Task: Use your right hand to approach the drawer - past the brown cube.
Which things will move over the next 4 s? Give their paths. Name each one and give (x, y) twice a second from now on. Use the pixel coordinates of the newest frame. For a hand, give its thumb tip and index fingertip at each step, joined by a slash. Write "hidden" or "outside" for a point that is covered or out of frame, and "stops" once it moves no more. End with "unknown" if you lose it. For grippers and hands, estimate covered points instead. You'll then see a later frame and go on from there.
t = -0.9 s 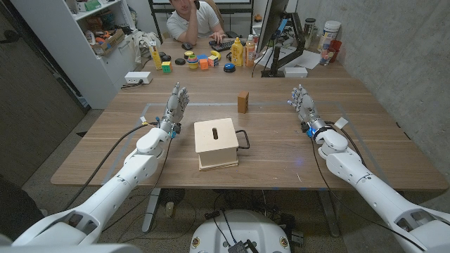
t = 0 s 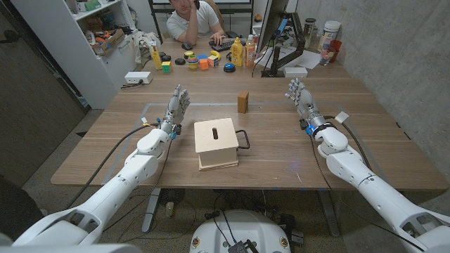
right robot hand: (286, 95)/(296, 79) (279, 86)/(285, 69) (272, 76)/(274, 58) (258, 76)/(259, 58) (242, 79)/(243, 61) (226, 82)/(228, 65) (213, 99)/(217, 76) (205, 113)/(208, 91) (199, 128)/(201, 106)

